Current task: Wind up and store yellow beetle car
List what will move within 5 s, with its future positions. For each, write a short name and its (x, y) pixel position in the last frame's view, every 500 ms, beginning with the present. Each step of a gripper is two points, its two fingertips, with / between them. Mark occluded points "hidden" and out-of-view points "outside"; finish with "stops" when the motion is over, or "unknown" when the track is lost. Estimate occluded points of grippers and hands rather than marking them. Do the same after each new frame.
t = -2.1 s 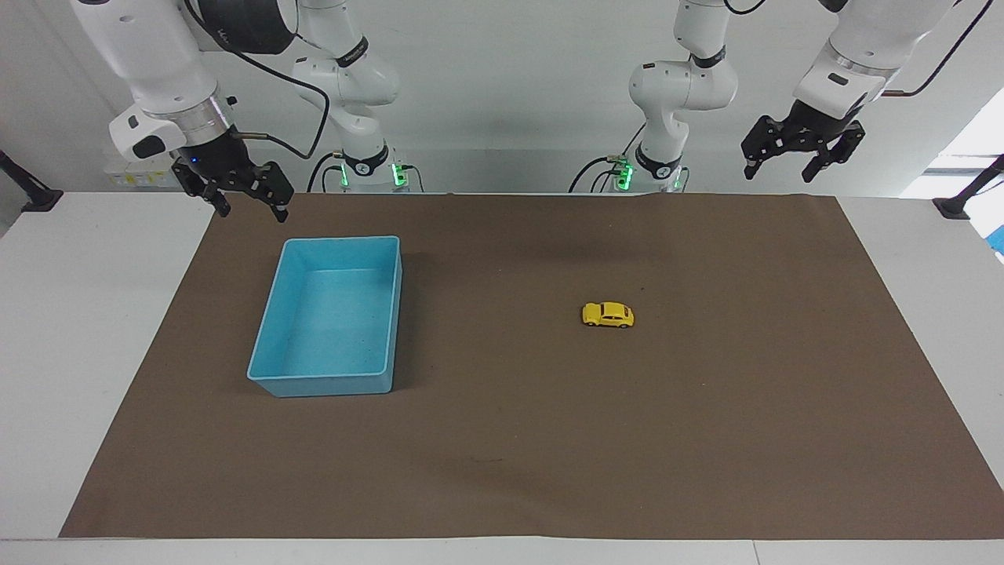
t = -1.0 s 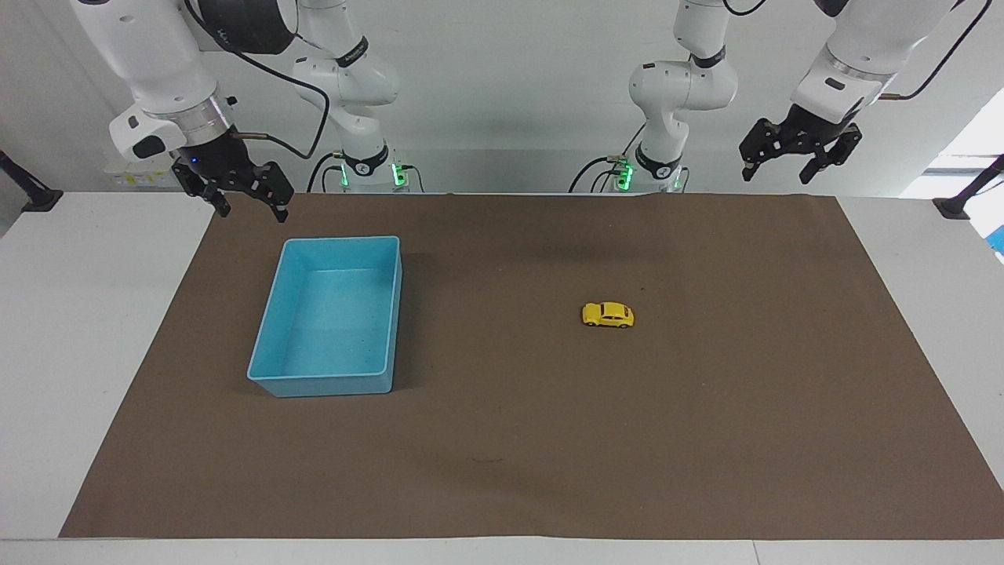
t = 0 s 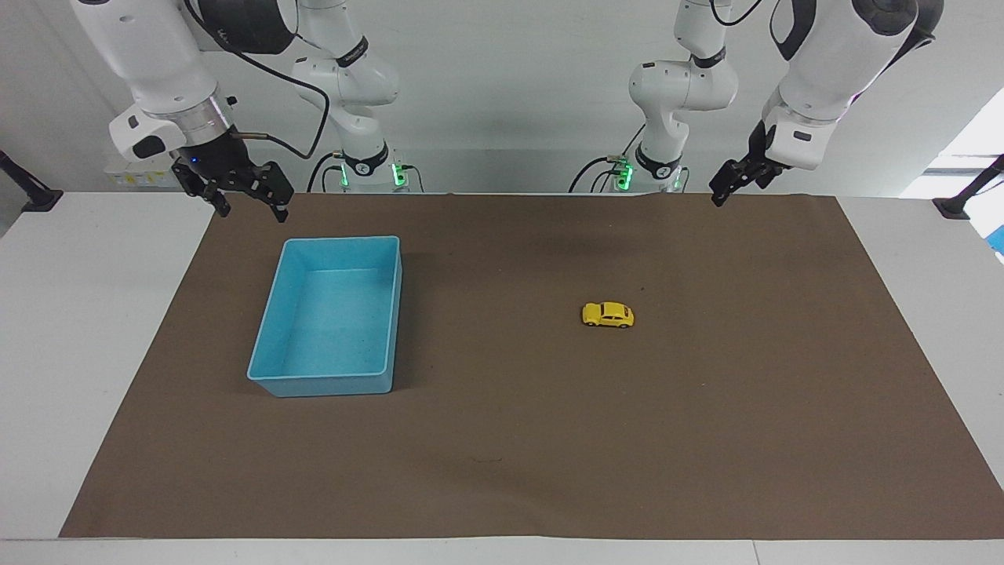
yellow toy beetle car: (607, 314) (607, 314) (607, 314) (607, 314) (607, 314) (607, 314) (607, 314) (614, 315) (651, 319) (664, 319) (620, 320)
robot's left gripper: (719, 202)/(760, 185) (706, 229)/(727, 198) (699, 266)/(693, 228) (648, 300)/(640, 262) (627, 321)/(619, 285) (621, 329)/(614, 294) (614, 327)/(609, 303) (619, 325)/(615, 308) (659, 327)/(653, 310) (670, 327)/(664, 311) (674, 333)/(663, 304)

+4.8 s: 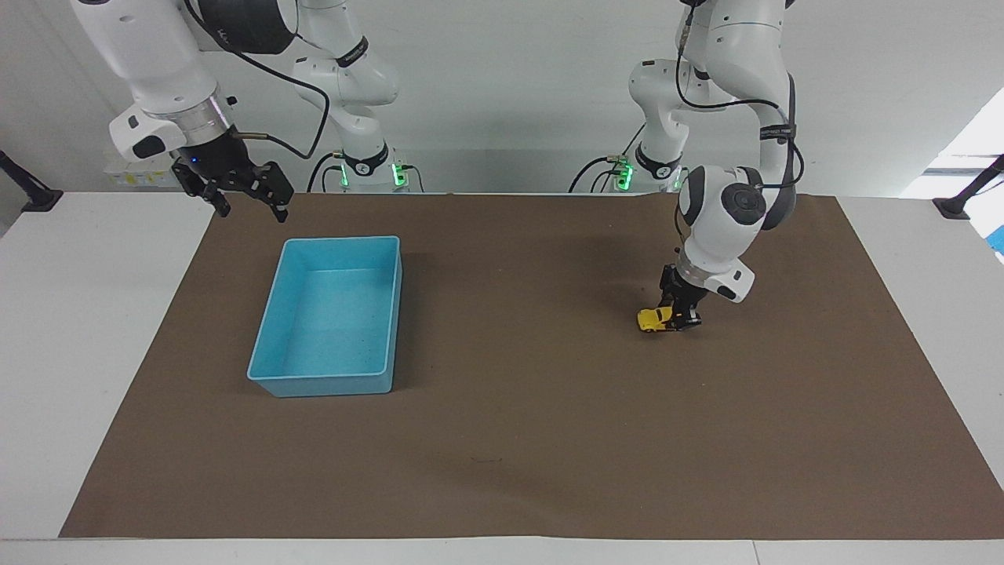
yellow toy beetle car: (664, 319) (574, 322) (474, 327) (430, 330) stops
robot's left gripper: (671, 328)/(664, 310) (678, 333)/(664, 296) (678, 333)/(665, 296) (679, 333)/(666, 296) (686, 336)/(672, 299) (704, 337)/(687, 301) (740, 325)/(717, 286) (783, 294)/(750, 257) (830, 264)/(787, 229) (810, 245)/(792, 210) (773, 219)/(802, 198)
robot's right gripper: (227, 212)/(281, 218) (227, 212)/(281, 218) (228, 212)/(282, 218) (228, 212)/(282, 218) (230, 211)/(283, 216) (254, 217)/(307, 224) (301, 233)/(347, 248) (327, 240)/(365, 264) (376, 252)/(401, 286) (411, 263)/(421, 303) (436, 292)/(436, 332)

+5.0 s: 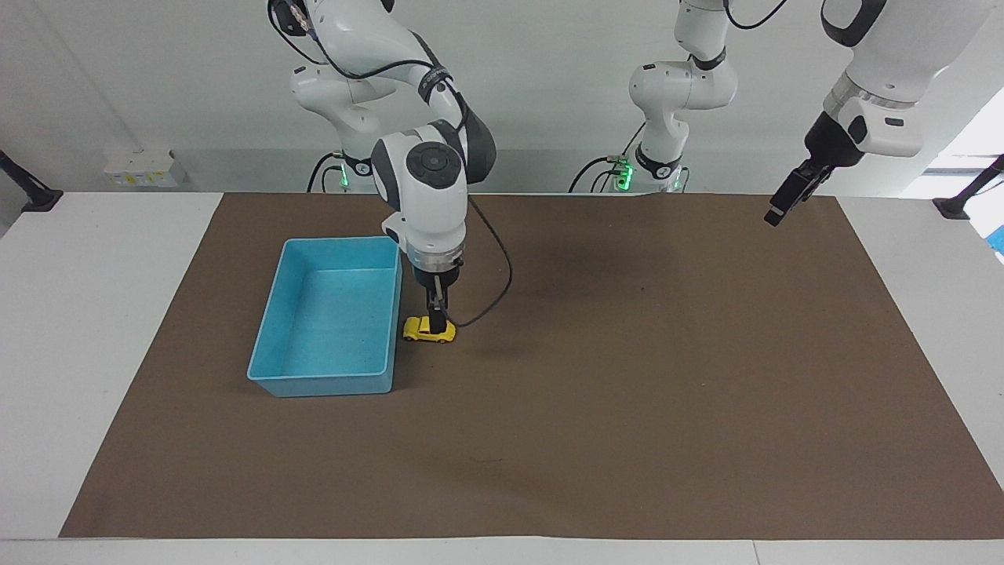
yellow toy beetle car: (428, 330) (428, 330) (431, 327) (432, 312) (407, 287) (355, 286) (319, 281) (303, 284) (316, 294) (333, 297) (348, 299)
robot's left gripper: (774, 221)/(801, 198) (766, 207)/(816, 202) (759, 198)/(813, 197) stops
robot's right gripper: (435, 290)/(436, 330) (431, 306)/(429, 342) (428, 316)/(428, 336) (437, 306)/(437, 323) (407, 275)/(414, 292) (352, 274)/(364, 290) (315, 269)/(334, 280) (295, 274)/(319, 277) (304, 286)/(327, 286) (319, 295)/(340, 293) (339, 295)/(358, 293)

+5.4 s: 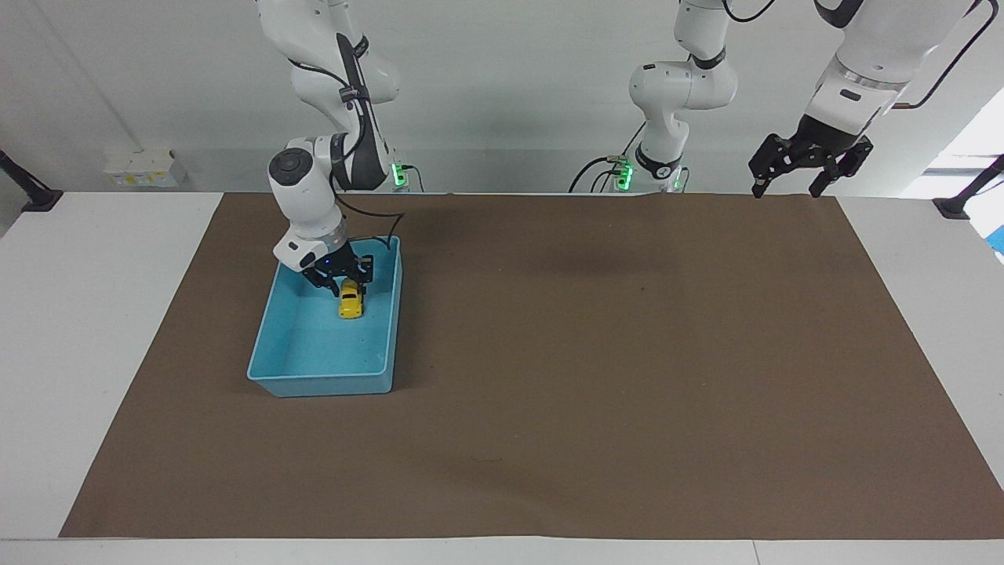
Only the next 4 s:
robot's right gripper: (337, 294)/(363, 291) (314, 290)/(358, 286) (272, 282)/(319, 280) (233, 252)/(284, 256) (206, 194)/(261, 200) (217, 180)/(271, 187) stops

